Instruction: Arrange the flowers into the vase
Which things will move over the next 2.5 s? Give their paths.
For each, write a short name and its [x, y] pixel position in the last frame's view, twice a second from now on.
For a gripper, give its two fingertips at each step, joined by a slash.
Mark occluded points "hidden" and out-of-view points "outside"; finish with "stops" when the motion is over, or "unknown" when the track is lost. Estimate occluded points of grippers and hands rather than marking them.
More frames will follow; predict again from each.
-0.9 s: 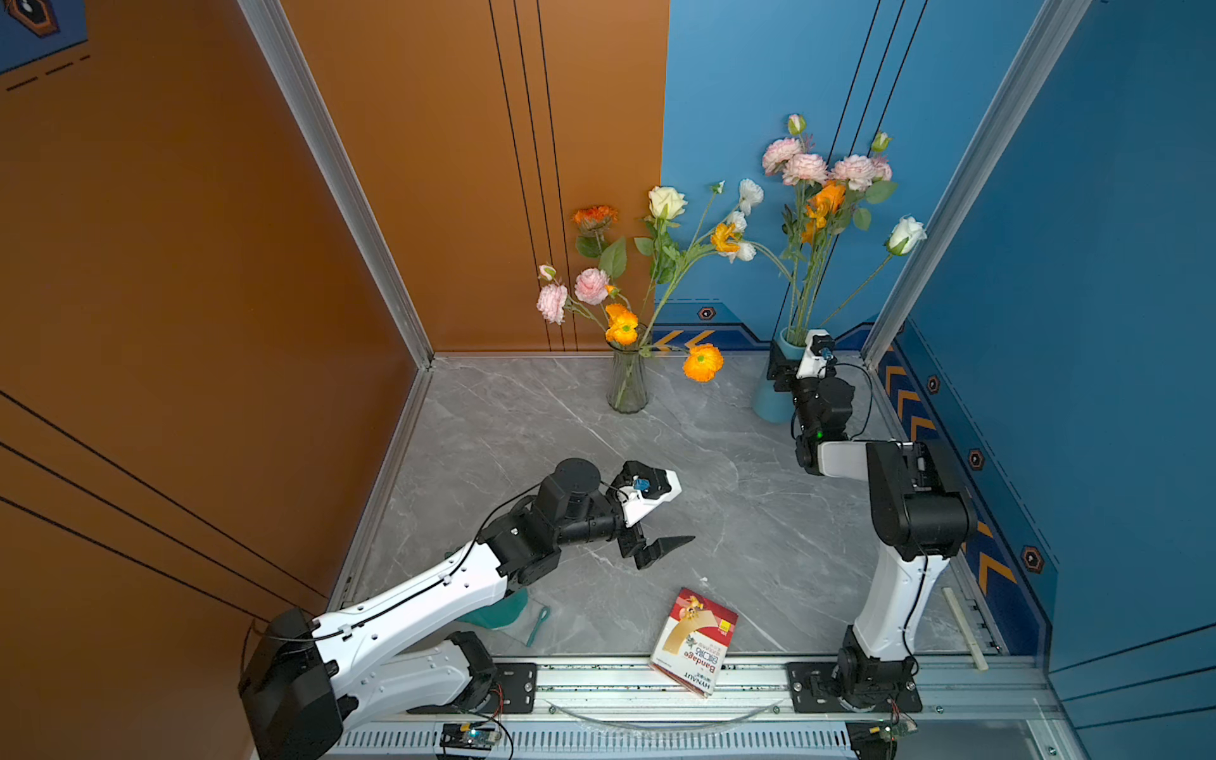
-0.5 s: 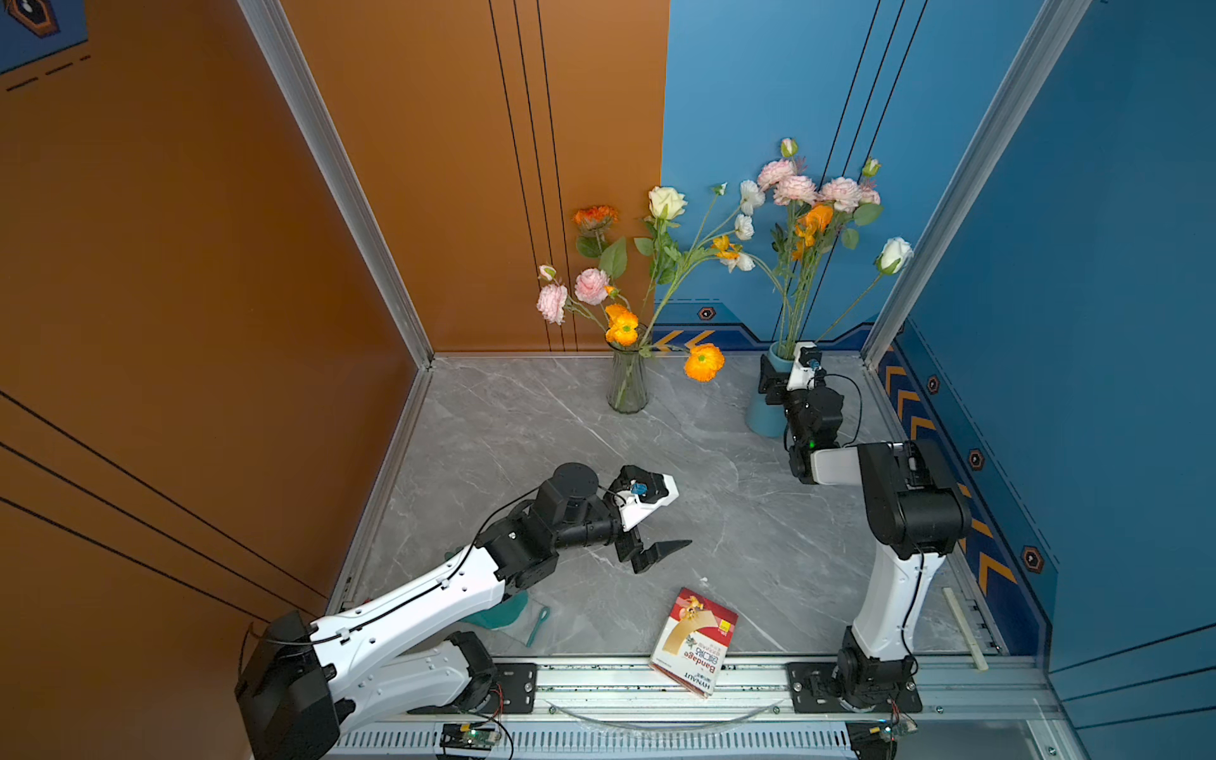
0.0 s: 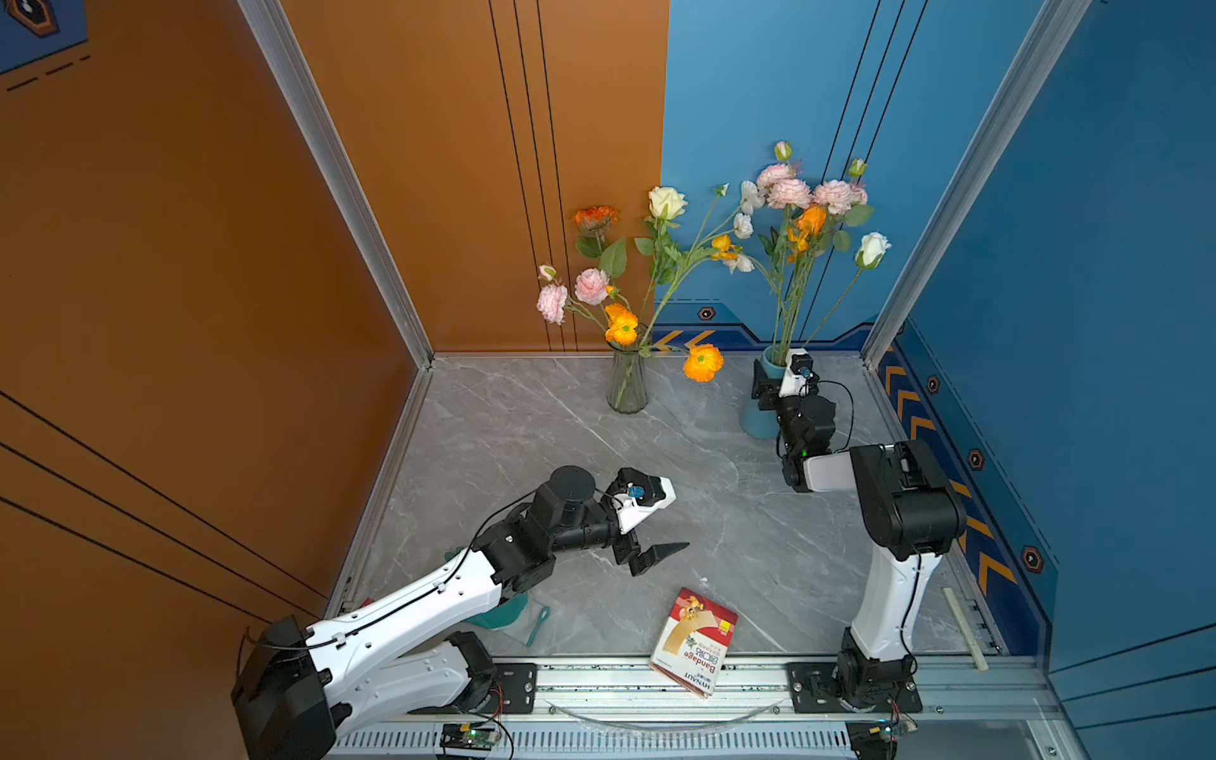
robot's left gripper: [666, 485]/[686, 543] [662, 483]/[683, 541] [628, 447]/[662, 495] [481, 447]/[534, 453] [480, 470]/[526, 471] [469, 461]/[516, 457]
robot's right gripper: [760, 360]/[795, 359] [762, 365]/[806, 365] [760, 401]/[807, 401] [750, 430]/[800, 427] [811, 466]/[862, 477] [779, 473]/[826, 474]

